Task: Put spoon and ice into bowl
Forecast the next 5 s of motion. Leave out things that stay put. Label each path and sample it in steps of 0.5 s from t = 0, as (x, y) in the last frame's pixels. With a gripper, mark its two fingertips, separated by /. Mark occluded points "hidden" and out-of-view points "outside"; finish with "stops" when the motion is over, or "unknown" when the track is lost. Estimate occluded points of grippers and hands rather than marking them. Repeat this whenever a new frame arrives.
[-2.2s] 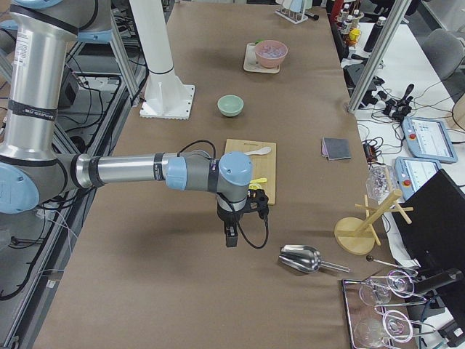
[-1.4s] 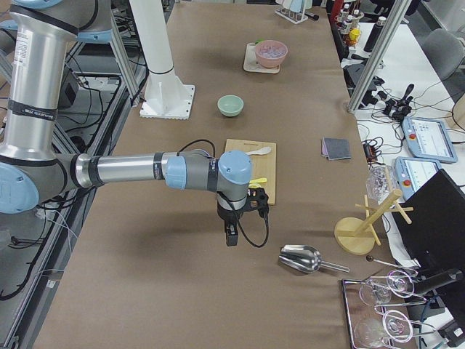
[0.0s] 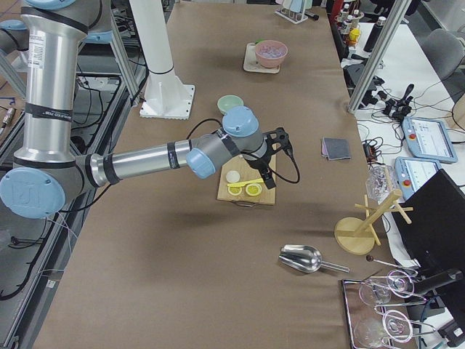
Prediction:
robot's left gripper: outside (271, 11)/(267, 14) (269, 32)/(266, 36) (270, 43)/(268, 49) (267, 50)/(265, 55) (266, 51)/(264, 56) (266, 52)/(264, 57) (266, 53)/(265, 56) (266, 51)/(264, 53) (266, 49)/(266, 50) (249, 75)/(249, 76)
robot's right gripper: (263, 164)/(272, 186) (261, 138)/(266, 158) (260, 129)/(262, 147) stops

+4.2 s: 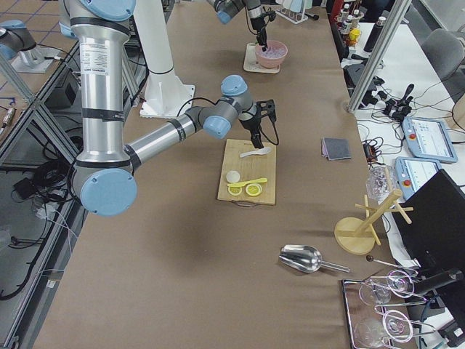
robot's left gripper: (266, 48)/(265, 51) (262, 56)/(262, 57) (241, 86)/(241, 87) (235, 96)/(235, 97) (235, 95)/(235, 97) (242, 77)/(242, 78) (266, 44)/(265, 49) (274, 2)/(269, 10) outside stops
robot's right gripper: (259, 130)/(261, 147) (259, 131)/(261, 149) (259, 132)/(261, 149) (260, 132)/(262, 149) (260, 132)/(262, 149) (260, 133)/(262, 150) (257, 137)/(259, 152) (254, 137)/(256, 152) (251, 141)/(254, 155) (250, 140)/(255, 153) (251, 145)/(254, 153)

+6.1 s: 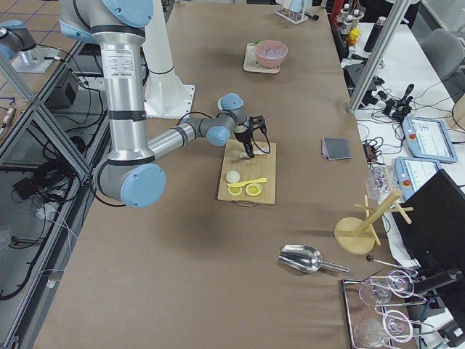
white spoon: (257, 152) (257, 152) (257, 152) (256, 150) (253, 142) (249, 127) (242, 114) (235, 105) (228, 106) stops
robot's right gripper: (251, 150)/(252, 157) (250, 150)/(251, 156) (249, 151)/(250, 157) (249, 152)/(250, 156) (249, 144)/(250, 147) (242, 128)/(243, 131) (234, 113)/(236, 115) (227, 106)/(229, 108) (220, 104)/(222, 106) (221, 94)/(228, 103) (245, 95)/(251, 107)

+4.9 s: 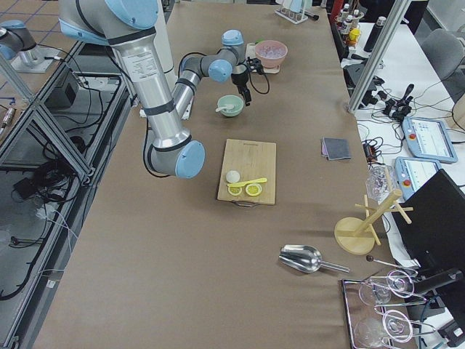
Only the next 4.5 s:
robot's right gripper: (241, 94)/(247, 105) (269, 110)/(274, 124) (281, 156)/(288, 175) (256, 213)/(264, 236) (230, 237)/(235, 262) (227, 240)/(231, 266) stops

